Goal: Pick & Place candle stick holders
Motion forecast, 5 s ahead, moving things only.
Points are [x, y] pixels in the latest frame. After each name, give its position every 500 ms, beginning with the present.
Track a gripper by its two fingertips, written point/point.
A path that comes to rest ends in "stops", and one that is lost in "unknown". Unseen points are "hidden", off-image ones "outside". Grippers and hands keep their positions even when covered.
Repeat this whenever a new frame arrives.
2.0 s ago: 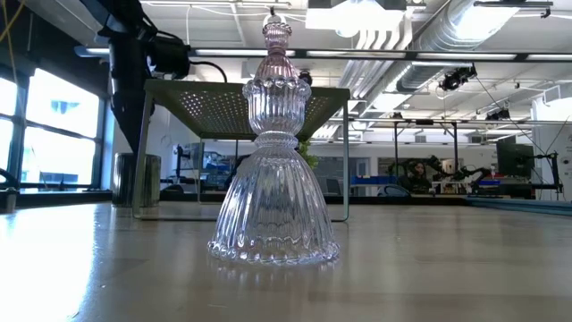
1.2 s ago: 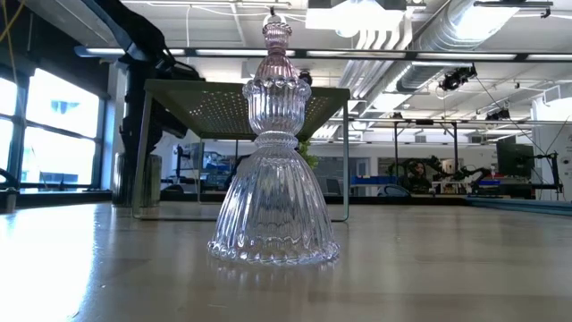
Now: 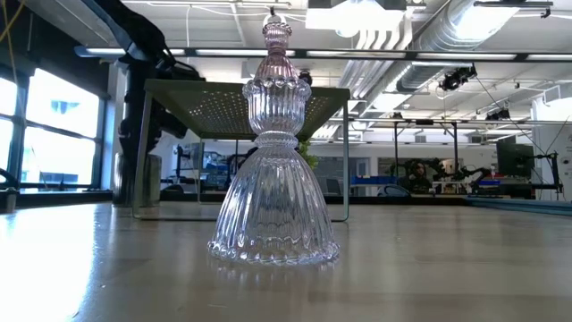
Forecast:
shiny metal cylindrical candle holder: [137, 180] [137, 180] [136, 180] [123, 170] [110, 137] [111, 104] [125, 82] [148, 72] [178, 66] [200, 70] [214, 82]
robot's left gripper: [139, 177]/[139, 179] [137, 175]/[139, 180] [136, 175]/[137, 179] [119, 166]/[118, 172] [106, 133]/[105, 137] [109, 100]/[112, 101] [123, 81]/[128, 77] [141, 77]/[148, 70] [176, 73]/[181, 64] [197, 76]/[203, 66] [211, 91]/[217, 84]

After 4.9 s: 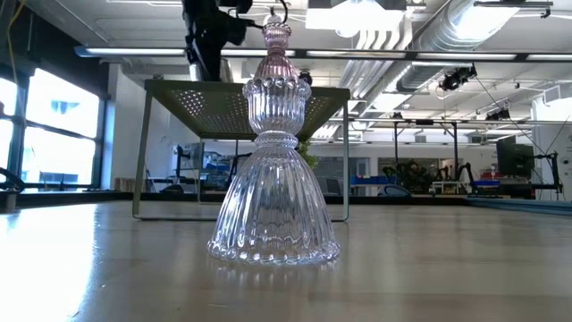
shiny metal cylindrical candle holder: [213, 81] [219, 87] [220, 85] [221, 84] [229, 91] stops
robot's left gripper: [209, 89]/[215, 82] [216, 96]/[223, 88] [217, 96]/[223, 86] [219, 96]/[224, 82] [218, 96]/[223, 85] [217, 87]/[224, 73] [203, 61]/[211, 47] [189, 7]/outside outside outside outside

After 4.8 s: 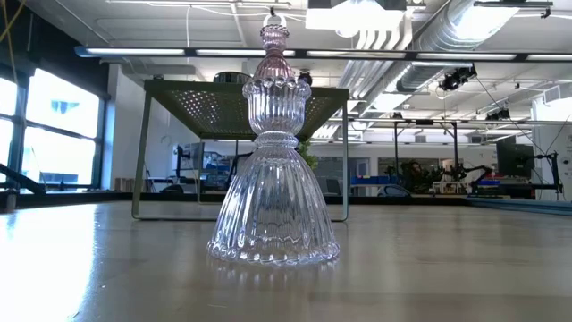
robot's left gripper: outside outside outside outside [118, 0]/outside [162, 7]/outside [232, 77]/outside [241, 80]/outside [243, 82]/outside [251, 96]/[180, 17] [289, 126]/[229, 55]

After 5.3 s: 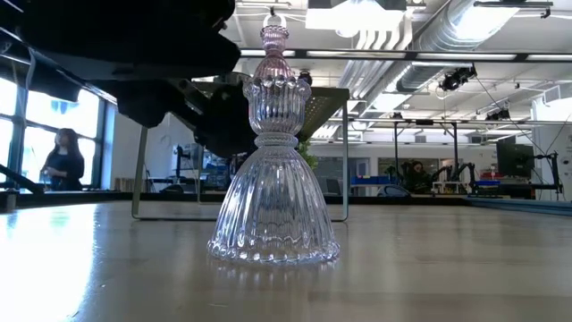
clear ribbed glass candlestick holder: [274, 171] [274, 171] [274, 171] [274, 171] [274, 171] [274, 171] [274, 171] [274, 171] [273, 170] [269, 164] [260, 104]
robot's left gripper: [302, 139]/[242, 67] [307, 136]/[263, 75] [308, 135]/[267, 75] [308, 135]/[266, 75] [307, 136]/[268, 78] [308, 142]/[274, 90] [316, 146]/[284, 96] [315, 149]/[284, 102] [308, 148]/[292, 125] [301, 150]/[292, 140] [296, 99]/[286, 85]

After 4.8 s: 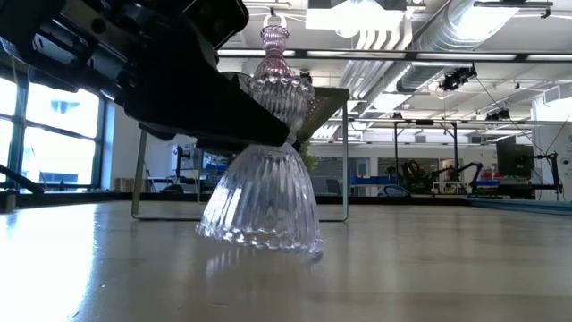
clear ribbed glass candlestick holder: [267, 164] [248, 13] hidden hidden hidden [216, 42] [234, 75] [240, 76] [244, 77] stops
robot's left gripper: [299, 145]/[290, 135] outside outside outside outside [222, 33]/[221, 23] [246, 76]/[245, 67] [252, 80]/[252, 71] [253, 84]/[253, 75] [254, 82]/[253, 72] [255, 79]/[254, 70]

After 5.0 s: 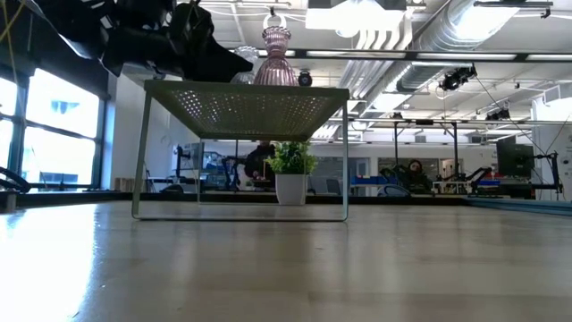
robot's left gripper: [255, 79]/[254, 70] [254, 82]/[253, 73] [254, 82]/[254, 73] [255, 77]/[254, 68] [256, 76]/[254, 66] [256, 78]/[255, 68] [255, 80]/[255, 71] [255, 85]/[255, 69] [252, 86]/[251, 71] [231, 88]/[226, 71] [202, 73]/[187, 51]

